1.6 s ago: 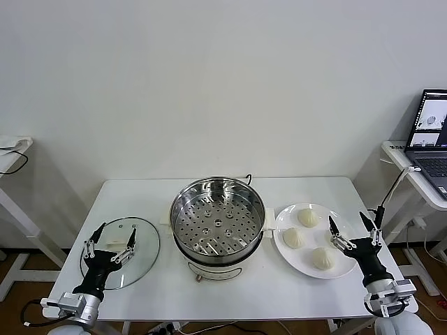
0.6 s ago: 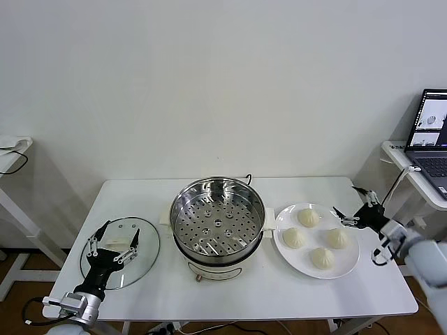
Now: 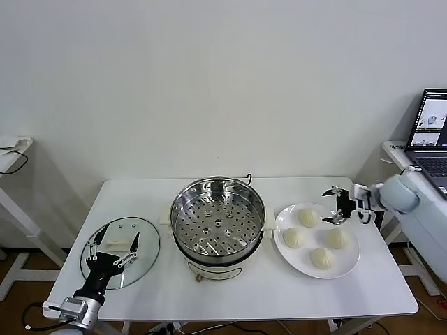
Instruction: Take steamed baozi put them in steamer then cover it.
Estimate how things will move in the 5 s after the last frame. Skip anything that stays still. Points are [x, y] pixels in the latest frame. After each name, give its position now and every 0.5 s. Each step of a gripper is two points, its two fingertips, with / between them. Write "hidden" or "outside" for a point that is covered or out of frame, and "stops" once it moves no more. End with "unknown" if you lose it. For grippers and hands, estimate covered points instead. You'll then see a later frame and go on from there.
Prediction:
white baozi: [308, 217] [308, 217] [308, 217] [308, 217] [308, 217] [310, 212] [296, 195] [271, 173] [236, 186] [223, 197] [221, 200]
robot's left gripper: [110, 222]/[141, 230] [106, 224]/[138, 231] [108, 225]/[139, 232] [109, 226]/[140, 233] [111, 226]/[142, 234] [112, 227]/[143, 234] [109, 227]/[140, 235] [100, 227]/[132, 234] [92, 227]/[125, 234] stops
robot's right gripper: [322, 193]/[323, 217] [314, 197]/[319, 219] [310, 203]/[316, 224] [309, 204]/[315, 225] [308, 206]/[313, 224] [310, 201]/[316, 219] [296, 173]/[310, 190] [251, 171]/[273, 180] [221, 189]/[244, 192] [211, 198]/[233, 199] [211, 200]/[232, 202]

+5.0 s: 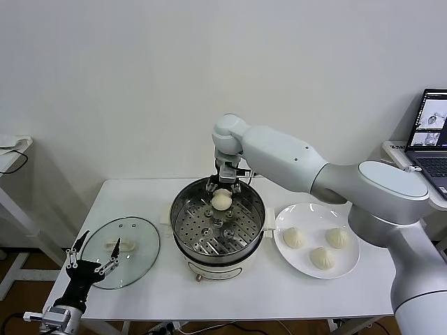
white baozi: [294, 237] [294, 237] [294, 237] [294, 237] [294, 237] [294, 237] [294, 237] [294, 237] [299, 231] [292, 219] [258, 213]
robot's right gripper: [211, 200]/[232, 202] [207, 193]/[233, 198] [244, 172]/[268, 188] [289, 191]/[303, 215] [299, 210]/[307, 234] [296, 220]/[301, 243] [294, 224]/[299, 247] [294, 227]/[297, 245] [301, 221]/[305, 239] [300, 195]/[306, 216] [262, 187]/[268, 209]

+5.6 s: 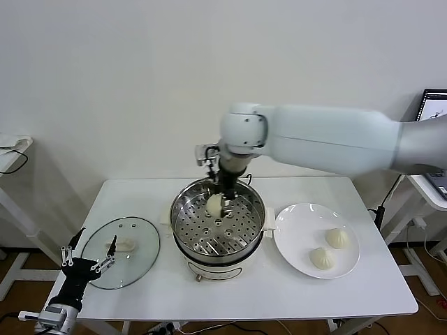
white baozi: [217, 205] [196, 214] [192, 223] stops
white baozi: [323, 258] [323, 258] [323, 258] [323, 258] [323, 258] [323, 258] [323, 258] [322, 258] [322, 257] [322, 242] [308, 206]
robot's right gripper: [212, 200]/[217, 221] [194, 209]/[198, 230] [193, 209]/[197, 235] [241, 193]/[248, 220] [306, 215]/[316, 242] [330, 236]/[340, 263] [326, 241]/[335, 267] [321, 244]/[329, 268] [320, 245]/[327, 267] [321, 233]/[329, 254] [303, 187]/[315, 208]

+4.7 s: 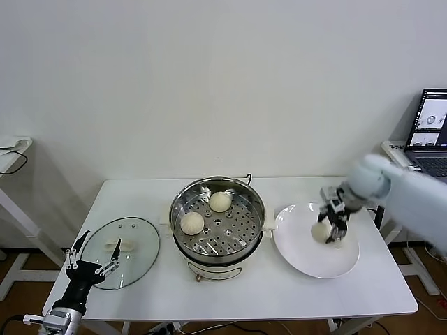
white baozi: [322, 232] [298, 189] [254, 185] [228, 211] [220, 228] [218, 239] stops
robot's left gripper: [90, 229]/[123, 237] [87, 227]/[121, 234] [85, 227]/[118, 235] [79, 229]/[113, 236] [77, 230]/[111, 237] [75, 231]/[109, 237] [75, 231]/[109, 238] [79, 230]/[112, 237] [82, 229]/[116, 236] [88, 229]/[120, 237] [90, 229]/[122, 237]
robot's right gripper: [317, 214]/[325, 235] [286, 178]/[302, 198] [239, 184]/[262, 193] [215, 215]/[240, 216] [207, 234]/[232, 233] [206, 247]/[231, 244] [205, 244]/[235, 242] [236, 206]/[265, 217] [305, 195]/[323, 218] [334, 212]/[346, 235] [338, 218]/[348, 241]

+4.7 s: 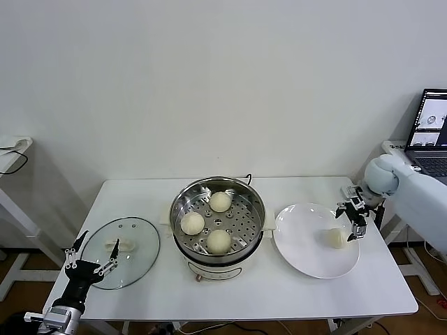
white baozi: [337, 238] [337, 238] [337, 238] [337, 238] [337, 234] [330, 219] [300, 204] [273, 204] [252, 209] [240, 215] [241, 221]
robot's right gripper: [338, 215]/[349, 238] [337, 219]/[346, 242] [335, 223]/[344, 245] [335, 226]/[343, 245] [336, 225]/[344, 243] [330, 206]/[337, 226] [297, 191]/[305, 214] [259, 195]/[267, 218] [238, 202]/[245, 224] [239, 207]/[245, 227] [238, 207]/[246, 231]

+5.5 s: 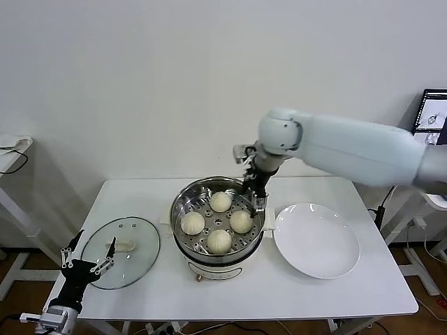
glass lid with white handle: [120, 253] [120, 253] [120, 253] [120, 253] [120, 253] [120, 253] [120, 253] [120, 253] [115, 249] [105, 242] [98, 237]
robot's left gripper: [84, 228]/[117, 235] [89, 222]/[123, 230] [97, 213]/[130, 221] [101, 216]/[134, 224] [105, 224]/[131, 238] [112, 238]/[123, 254] [115, 230]/[123, 246] [118, 221]/[125, 237] [123, 222]/[127, 232] [123, 224]/[124, 226] [98, 206]/[99, 208]
robot's right gripper: [245, 192]/[251, 217] [261, 161]/[259, 187] [308, 125]/[286, 143] [355, 166]/[327, 168] [369, 200]/[340, 196] [367, 212]/[339, 206] [368, 217]/[339, 211] stops

